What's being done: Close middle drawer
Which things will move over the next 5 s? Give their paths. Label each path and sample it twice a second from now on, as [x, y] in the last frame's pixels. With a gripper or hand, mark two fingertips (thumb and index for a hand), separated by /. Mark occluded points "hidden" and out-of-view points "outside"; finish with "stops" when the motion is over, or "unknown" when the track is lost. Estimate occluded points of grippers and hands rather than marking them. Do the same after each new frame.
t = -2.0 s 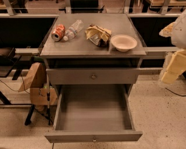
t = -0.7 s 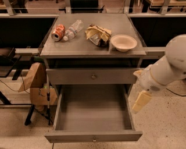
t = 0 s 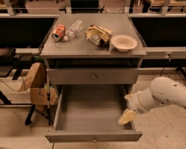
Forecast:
robot gripper: [119, 123]/[125, 97] [120, 125]/[122, 114] [123, 131]/[124, 128] [123, 132]/[124, 130] [124, 133]/[125, 130] [123, 138]/[124, 135] [123, 141]/[124, 138] stops

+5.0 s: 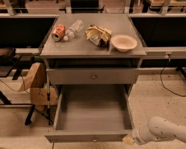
robot gripper: [123, 141]/[124, 139] [125, 141]/[126, 139] [127, 140]/[128, 138] [130, 142]/[131, 140] [139, 148]/[139, 145] [138, 148]/[138, 147] [132, 148]/[133, 146] [128, 144]/[129, 141] [128, 140]/[128, 137] stops

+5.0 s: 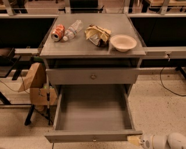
grey wooden drawer with knob: [94, 113] [94, 113] [94, 113] [94, 113] [94, 113] [94, 112] [94, 111] [94, 111] [94, 109] stops
robot gripper: [128, 140]/[128, 137] [127, 140]/[127, 137] [126, 139]/[126, 136] [126, 139]/[126, 136] [125, 139]/[126, 136] [124, 138]/[123, 135] [121, 136]/[121, 133] [120, 136]/[120, 133] [119, 134]/[119, 130] [117, 133]/[117, 129] [115, 133]/[115, 129]
human hand: outside outside outside outside outside outside outside [1, 81]/[3, 78] [3, 79]/[7, 75] outside outside

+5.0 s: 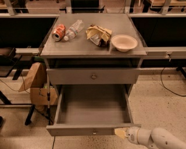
grey wooden drawer with knob: [94, 109] [93, 108] [93, 107] [93, 107] [94, 106] [93, 104] [93, 104] [93, 104] [93, 103] [93, 102] [94, 101]
robot gripper: [115, 133]/[115, 129] [114, 132]/[114, 129] [113, 131]/[113, 127] [113, 130]/[113, 126] [112, 128]/[112, 125] [112, 126]/[112, 123] [112, 125]/[112, 122] [111, 125]/[111, 122] [111, 124]/[111, 121] [111, 122]/[111, 119] [110, 120]/[110, 116]

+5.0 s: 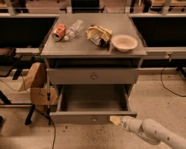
grey wooden drawer with knob: [94, 101] [94, 99] [94, 99] [93, 98] stops
robot gripper: [110, 120]/[110, 116] [111, 117]/[111, 114] [110, 116]/[111, 113] [110, 114]/[110, 111] [110, 114]/[110, 111] [109, 114]/[110, 111] stops

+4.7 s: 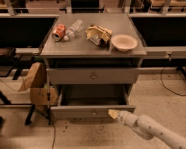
robot gripper: [108, 113]/[109, 110] [109, 113]/[110, 110] [110, 113]/[110, 110] [110, 113]/[111, 110] [111, 112]/[112, 110] [112, 112]/[112, 109] [112, 112]/[113, 109] [112, 111]/[113, 108] stops

